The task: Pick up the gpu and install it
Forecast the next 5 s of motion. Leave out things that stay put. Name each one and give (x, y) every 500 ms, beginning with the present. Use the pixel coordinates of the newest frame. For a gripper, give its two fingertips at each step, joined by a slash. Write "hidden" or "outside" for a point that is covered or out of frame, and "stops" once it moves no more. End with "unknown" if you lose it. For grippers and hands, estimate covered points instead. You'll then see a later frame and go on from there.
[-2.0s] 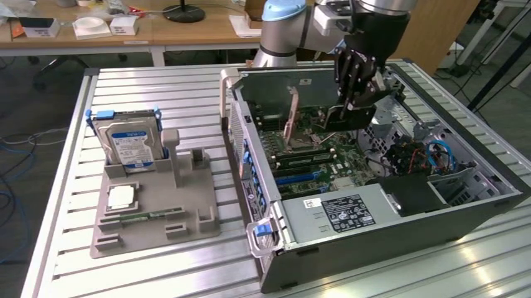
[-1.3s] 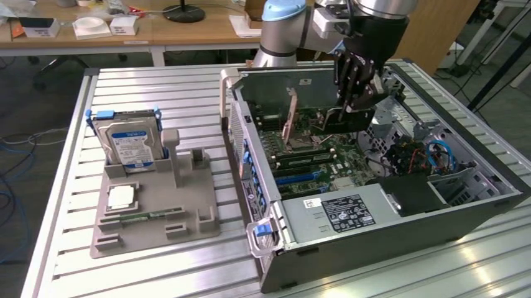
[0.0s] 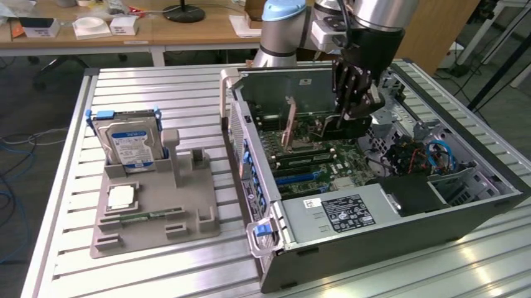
graphics card with black heatsink: (327, 130) (323, 135) (320, 139) (317, 142) (315, 147) (311, 151) (309, 154) (307, 156) (305, 158) (304, 161) (303, 163)
gripper: (338, 122)/(341, 128) (333, 127)/(336, 133) (328, 131)/(331, 137) (327, 135)/(331, 141) (324, 139)/(327, 145) (319, 143)/(322, 149) (315, 146)/(319, 153) (314, 150)/(317, 156) (313, 153)/(316, 159) (310, 155)/(313, 162) (306, 157)/(309, 163)

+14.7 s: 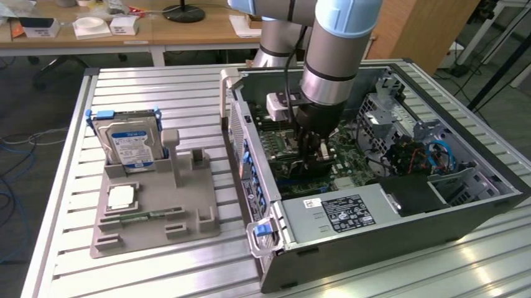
gripper: (301, 166)/(304, 173) (300, 163)/(306, 176) (302, 156)/(308, 170) (302, 153)/(308, 167) (303, 156)/(307, 164) (305, 160)/(305, 160) (305, 160)/(305, 160) (305, 160)/(305, 160) (305, 160)/(305, 160) (300, 161)/(300, 161) (290, 160)/(290, 161)

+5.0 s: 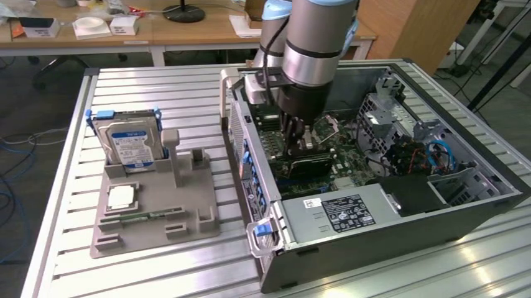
gripper: (290, 160)/(290, 161) (280, 160)/(280, 160) (270, 158)/(271, 159) (266, 159)/(266, 159) (265, 157)/(265, 157) (265, 153)/(265, 153) (264, 153)/(264, 153) (264, 156)/(264, 156) (264, 158)/(264, 159) (264, 160)/(264, 160) (273, 158)/(273, 158)

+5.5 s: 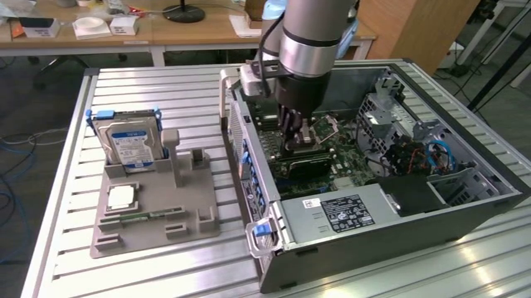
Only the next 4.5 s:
gripper: (284, 156)/(284, 157) (296, 155)/(296, 155) (307, 154)/(307, 154) (314, 155)/(314, 155) (317, 158)/(317, 158) (317, 160)/(317, 160) (316, 163)/(316, 163) stops

